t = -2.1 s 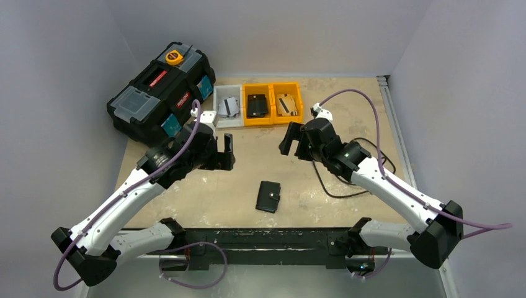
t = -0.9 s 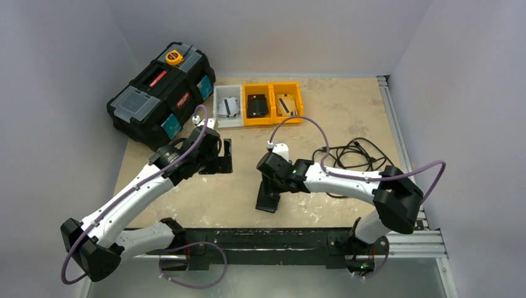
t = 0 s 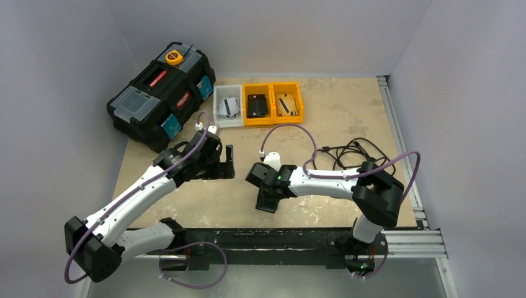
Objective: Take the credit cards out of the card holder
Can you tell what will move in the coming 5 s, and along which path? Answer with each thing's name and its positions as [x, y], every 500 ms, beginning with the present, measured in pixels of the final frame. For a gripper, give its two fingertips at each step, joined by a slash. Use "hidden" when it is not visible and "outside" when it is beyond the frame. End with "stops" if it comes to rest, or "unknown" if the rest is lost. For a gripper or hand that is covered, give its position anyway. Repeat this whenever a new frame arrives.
robot's left gripper: [208, 174]/[234, 173] [227, 188]/[245, 186] [256, 194]/[259, 193] [259, 197]/[260, 197] [259, 197]/[260, 197] [260, 197]/[260, 197] [260, 197]/[260, 197] [260, 197]/[260, 197] [257, 196]/[259, 196] [238, 185]/[245, 183] [238, 191]/[243, 190]
robot's right gripper: [269, 195]/[274, 194] [270, 195]/[271, 195] [269, 195]/[270, 195] [269, 189]/[270, 189] [268, 190]/[276, 189] [263, 193]/[272, 192] [269, 194]/[271, 194] [274, 193]/[276, 193] [283, 192]/[284, 192] [259, 175]/[260, 175] [289, 177]/[290, 177]

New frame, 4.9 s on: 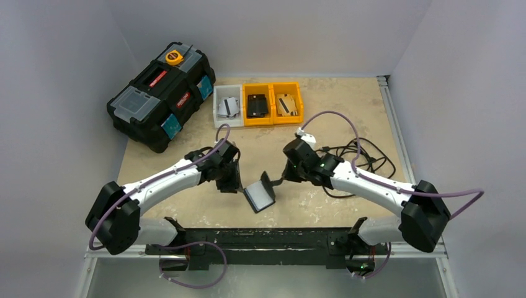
robot's left gripper: [237, 191]/[242, 190] [247, 195]/[251, 194] [250, 195]/[253, 195] [242, 188]/[245, 188] [238, 191]/[242, 190] [239, 191]/[242, 191] [243, 195]/[246, 194] [255, 194]/[256, 194] [256, 194]/[257, 194] [255, 193]/[257, 193] [273, 189]/[275, 189]
robot's right gripper: [284, 175]/[284, 175] [297, 190]/[297, 191] [292, 183]/[302, 185] [262, 186]/[276, 185] [254, 192]/[272, 190] [257, 195]/[267, 194] [264, 195]/[266, 195] [264, 195]/[267, 195] [275, 197]/[279, 197] [276, 192]/[284, 193] [281, 189]/[289, 190]

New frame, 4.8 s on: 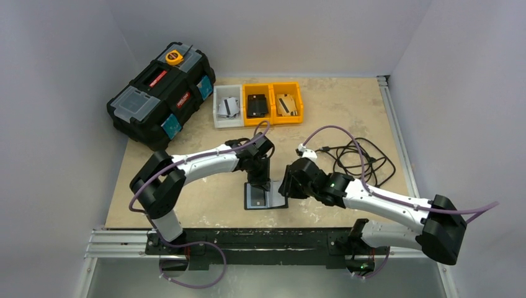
black credit card: [257, 195] [257, 195] [257, 195] [258, 195] [259, 195] [260, 195] [262, 195] [263, 195] [263, 194] [266, 194] [273, 194]
robot's left gripper: [268, 190]/[270, 189] [276, 195]/[278, 194] [273, 188]/[275, 188] [252, 189]/[255, 188] [250, 191]/[253, 190] [253, 191]/[254, 191] stops
robot's right gripper: [280, 190]/[287, 191] [278, 188]/[284, 189] [276, 197]/[278, 198] [273, 195]/[278, 196] [264, 195]/[270, 196] [262, 194]/[267, 195] [264, 193]/[268, 194] [268, 195]/[270, 196] [268, 195]/[269, 195] [272, 195]/[273, 195] [269, 192]/[272, 194]

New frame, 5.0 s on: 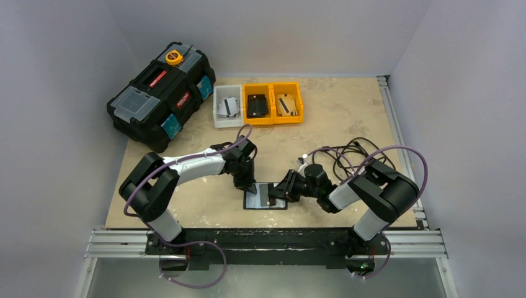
black credit card: [274, 194] [276, 194] [276, 189] [271, 168] [266, 117] [260, 102] stops
robot's left gripper: [255, 191]/[255, 191] [255, 191]/[255, 191] [254, 191]/[254, 191] [232, 176]/[254, 173] [212, 180]/[236, 177] [207, 183]/[232, 180] [207, 184]/[232, 180] [208, 183]/[233, 179] [211, 181]/[235, 178] [211, 183]/[236, 179] [211, 188]/[235, 184]
robot's right gripper: [269, 192]/[271, 194] [275, 192]/[275, 192] [280, 191]/[280, 192] [274, 171]/[274, 171] [269, 109]/[270, 109] [261, 102]/[262, 102] [258, 99]/[264, 102] [259, 109]/[274, 114] [256, 168]/[273, 168] [251, 189]/[267, 188] [252, 195]/[266, 194]

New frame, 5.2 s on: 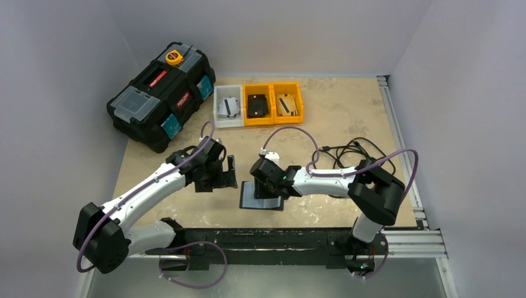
robot's left gripper: [212, 190]/[236, 186] [228, 195]/[244, 193] [248, 191]/[254, 190] [252, 193]/[256, 193] [252, 195]/[253, 195] [254, 195]/[259, 194] [269, 192]/[279, 190] [271, 194]/[281, 192] [266, 187]/[277, 185] [242, 184]/[252, 181] [239, 188]/[246, 186]
robot's right gripper: [256, 195]/[263, 195] [262, 195]/[262, 195] [261, 195]/[262, 195] [261, 195]/[262, 195] [259, 195]/[265, 195] [265, 186]/[274, 186] [280, 183]/[289, 184] [281, 185]/[289, 186] [278, 184]/[285, 185] [264, 183]/[271, 183] [256, 190]/[262, 190]

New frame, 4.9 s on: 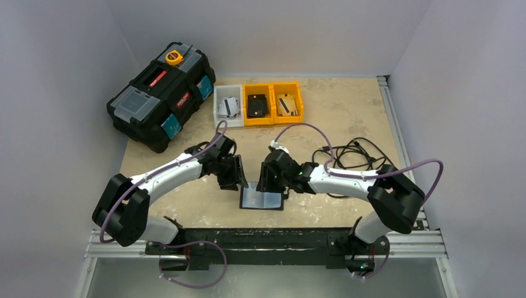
robot's left gripper: [238, 188]/[247, 186] [242, 188]/[247, 187] [242, 190]/[247, 188] [242, 191]/[246, 190] [245, 193]/[247, 193] [247, 194]/[248, 194] stops
robot's right gripper: [257, 189]/[264, 189] [256, 193]/[263, 194] [256, 195]/[263, 195] [252, 194]/[260, 194] [252, 194]/[260, 194] [255, 193]/[260, 194] [258, 193]/[263, 194] [262, 193]/[265, 194] [264, 193]/[265, 194] [266, 193]/[267, 193] [269, 191]/[272, 193]

